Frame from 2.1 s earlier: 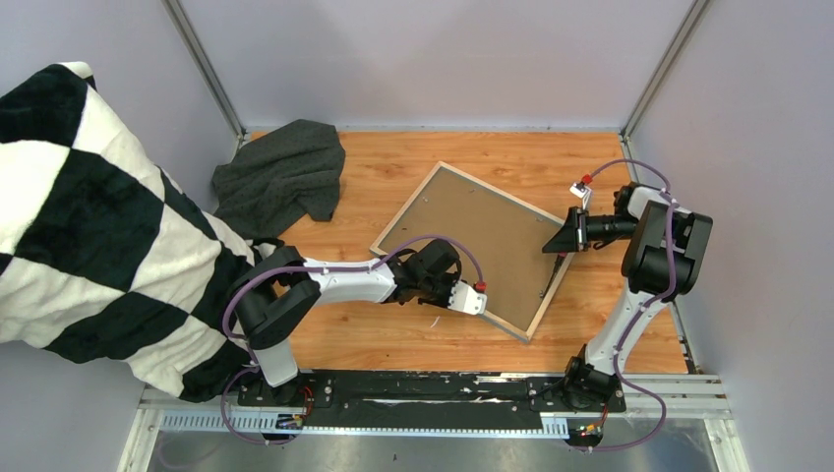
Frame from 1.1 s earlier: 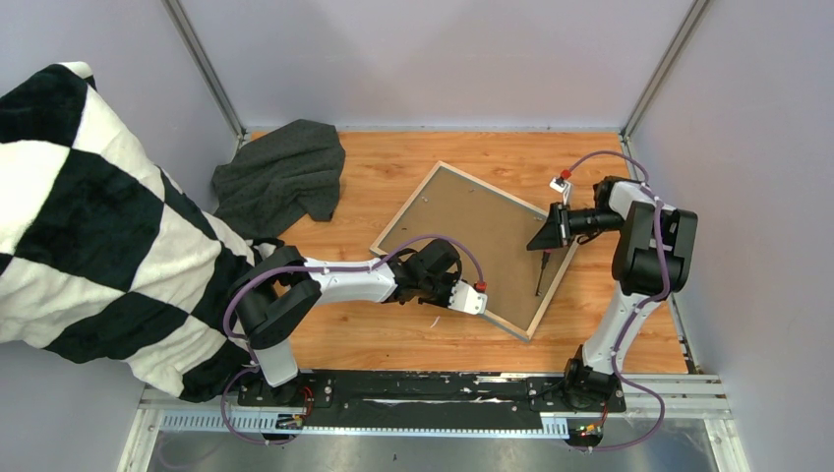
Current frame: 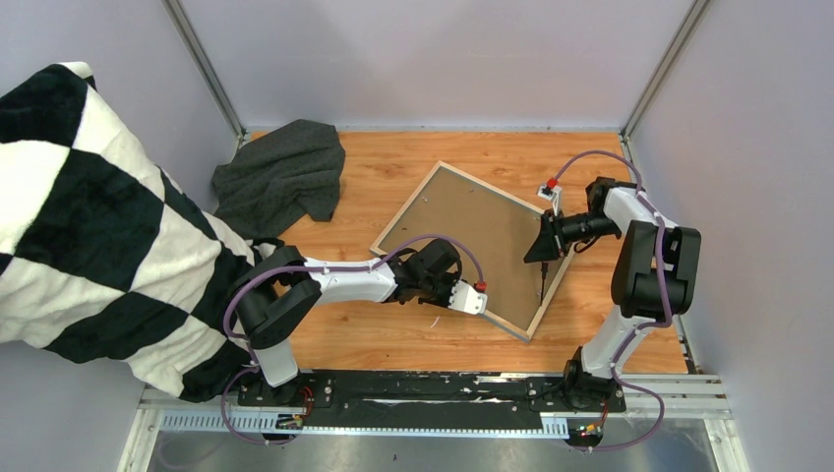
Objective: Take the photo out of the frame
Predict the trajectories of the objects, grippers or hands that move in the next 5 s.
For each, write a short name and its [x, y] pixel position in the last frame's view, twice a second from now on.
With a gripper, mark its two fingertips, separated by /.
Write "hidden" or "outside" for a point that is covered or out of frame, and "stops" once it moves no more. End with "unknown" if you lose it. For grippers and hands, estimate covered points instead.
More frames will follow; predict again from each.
red-handled screwdriver: [543, 270] [543, 267] [542, 262] [543, 261] [543, 259] [543, 254] [541, 241] [538, 223] [535, 206] [526, 207] [519, 206]
robot's left gripper: [446, 288]/[445, 293] [447, 287]/[446, 292] [447, 287]/[446, 292] [447, 288]/[446, 292] [447, 288]/[446, 292] [447, 288]/[446, 292] [447, 287]/[446, 292] [425, 246]/[427, 284] [453, 189]/[464, 232] [484, 225]/[485, 257] [492, 223]/[498, 246]
robot's right gripper: [525, 259]/[526, 257] [524, 255]/[525, 253] [523, 250]/[525, 248] [525, 249]/[527, 247] [525, 246]/[527, 244] [523, 242]/[525, 240] [523, 232]/[526, 230] [524, 205]/[527, 202] [529, 176]/[532, 177] [526, 182]/[528, 187] [516, 184]/[516, 189]

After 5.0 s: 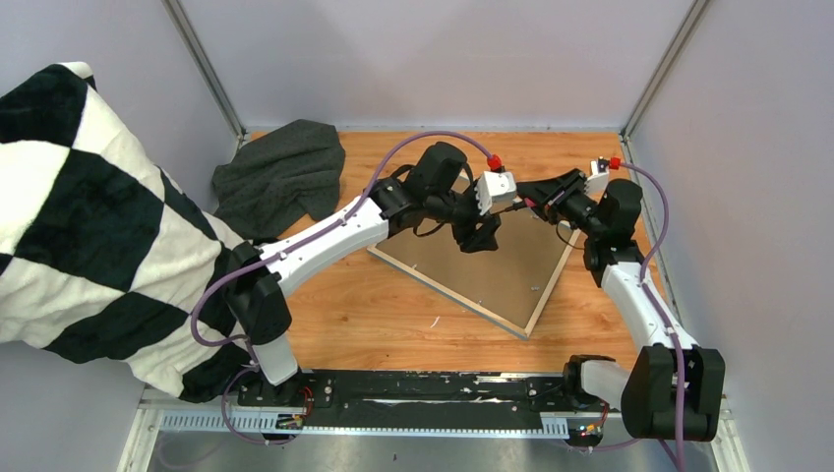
red-handled screwdriver: [519, 206] [516, 205] [512, 205] [509, 208] [505, 211] [503, 211] [499, 213] [492, 220] [484, 231] [482, 239] [482, 243]
robot's left gripper: [492, 223]/[498, 247] [492, 224]/[494, 231] [493, 223]/[494, 228] [490, 207]/[493, 228] [490, 199]/[496, 219] [492, 207]/[495, 220] [495, 217]/[495, 218] [491, 227]/[491, 228] [487, 236]/[487, 237] [484, 249]/[484, 250] [484, 249]/[484, 250]
robot's right gripper: [516, 184]/[516, 189] [510, 186]/[511, 190] [507, 187]/[507, 191] [506, 194]/[507, 198] [499, 197]/[500, 201] [497, 196]/[498, 200] [497, 194]/[498, 198] [491, 206]/[497, 204] [489, 235]/[498, 216] [489, 242]/[493, 220] [484, 249]/[486, 227]

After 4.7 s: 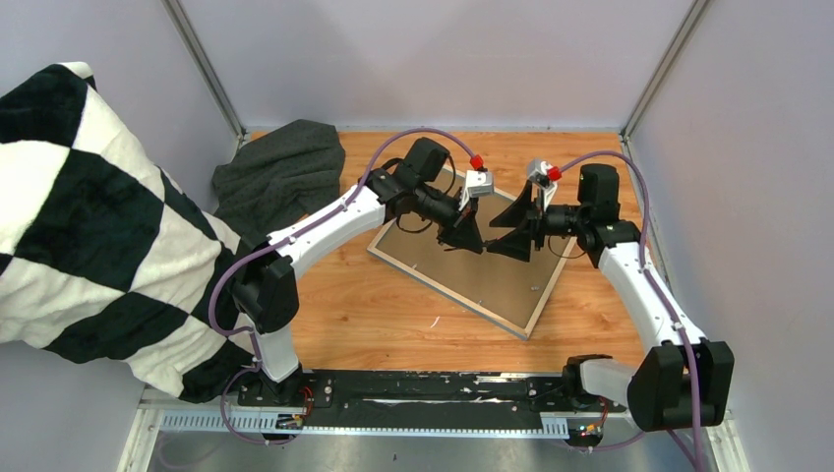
red-handled screwdriver: [481, 243] [482, 243] [482, 242] [481, 243] [480, 243] [479, 243] [478, 242] [478, 241] [478, 241] [495, 229] [538, 210]
robot's left gripper: [483, 249]/[483, 250] [483, 249]/[483, 250] [483, 248]/[483, 248] [483, 249]/[483, 250] [482, 249]/[482, 249] [482, 247]/[482, 248] [481, 248]/[481, 249] [481, 244]/[481, 244] [481, 246]/[481, 246] [440, 199]/[451, 230] [374, 234]/[388, 269]
robot's right gripper: [487, 247]/[489, 224] [483, 249]/[485, 228] [483, 250]/[486, 229] [484, 243]/[484, 237] [484, 251]/[484, 239] [484, 256]/[484, 236] [482, 253]/[483, 235] [482, 251]/[483, 234] [483, 242]/[483, 237] [487, 236]/[489, 231] [538, 198]/[544, 194]

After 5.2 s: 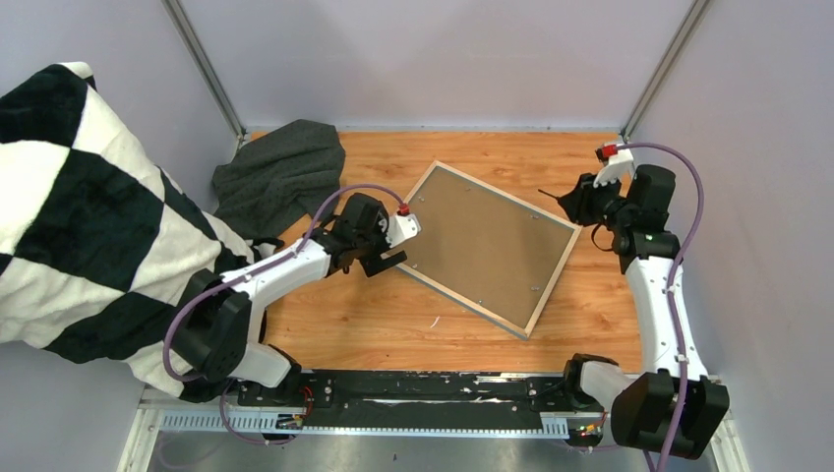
wooden picture frame: [478, 244] [479, 242] [487, 237] [500, 225] [509, 220] [514, 221] stops
red-handled screwdriver: [564, 202] [563, 204] [560, 204] [543, 202] [518, 205] [493, 212] [480, 220] [477, 229] [473, 231] [468, 231] [467, 224]
robot's left gripper: [368, 226]/[383, 260] [366, 226]/[381, 258] [370, 210]/[388, 240] [388, 178]/[410, 203] [405, 185]/[431, 198] [415, 193]/[436, 200] [417, 191]/[434, 196] [421, 189]/[433, 193] [426, 184]/[433, 188] [425, 180]/[431, 183] [432, 183]/[436, 186]
robot's right gripper: [560, 199]/[566, 197] [560, 201]/[567, 199] [559, 201]/[565, 200] [551, 198]/[557, 196] [499, 203]/[504, 202] [476, 212]/[481, 211] [478, 223]/[482, 222] [472, 228]/[476, 226] [468, 232]/[472, 230] [462, 234]/[467, 232] [460, 227]/[465, 225]

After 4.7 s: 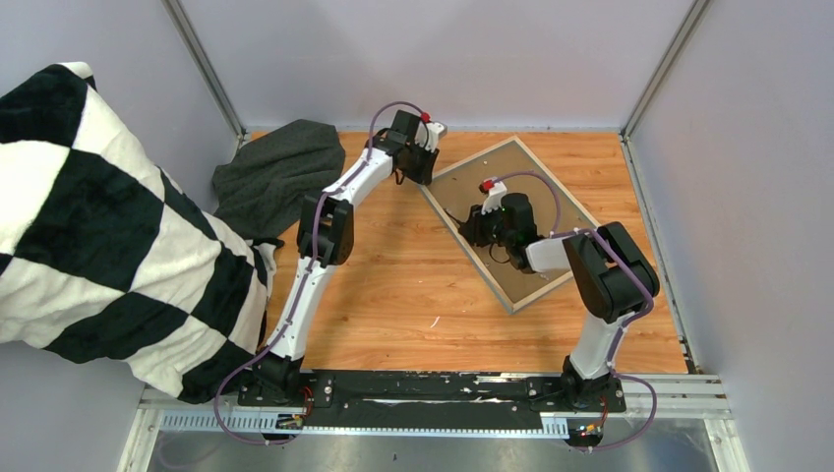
red-handled screwdriver: [465, 227] [469, 222] [485, 229] [501, 237] [517, 245] [517, 258] [516, 268] stops
robot's left gripper: [427, 180]/[432, 183] [434, 185]/[437, 187] [433, 185]/[437, 187] [424, 184]/[428, 186] [396, 180]/[409, 186] [396, 176]/[413, 188] [437, 225]/[446, 245] [438, 224]/[446, 246] [442, 226]/[454, 246] stops
robot's right gripper: [459, 229]/[464, 227] [464, 225]/[469, 224] [518, 210]/[523, 208] [514, 244]/[519, 241] [515, 249]/[520, 245] [515, 267]/[519, 263] [516, 275]/[520, 271] [516, 277]/[520, 273] stops

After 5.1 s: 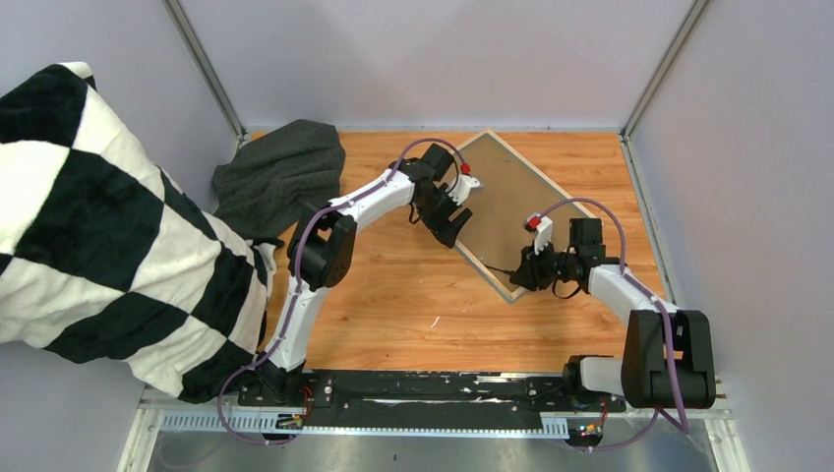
red-handled screwdriver: [513, 274] [517, 267] [513, 270] [511, 270] [511, 271] [510, 269] [509, 257] [506, 243] [511, 234] [505, 229] [478, 234]
robot's left gripper: [441, 230]/[454, 247] [441, 228]/[455, 245] [441, 228]/[455, 245] [441, 228]/[455, 244] [441, 228]/[455, 244] [443, 226]/[456, 242] [450, 230]/[462, 245] [452, 230]/[464, 245] [452, 230]/[464, 245] [444, 228]/[460, 243] [403, 215]/[429, 227]
robot's right gripper: [510, 278]/[514, 275] [517, 272]/[521, 268] [513, 276]/[517, 273] [511, 275]/[515, 272] [509, 276]/[513, 273] [507, 274]/[511, 271] [506, 262]/[510, 259] [502, 242]/[507, 239] [504, 220]/[510, 219] [501, 213]/[506, 211] [464, 225]/[468, 223]

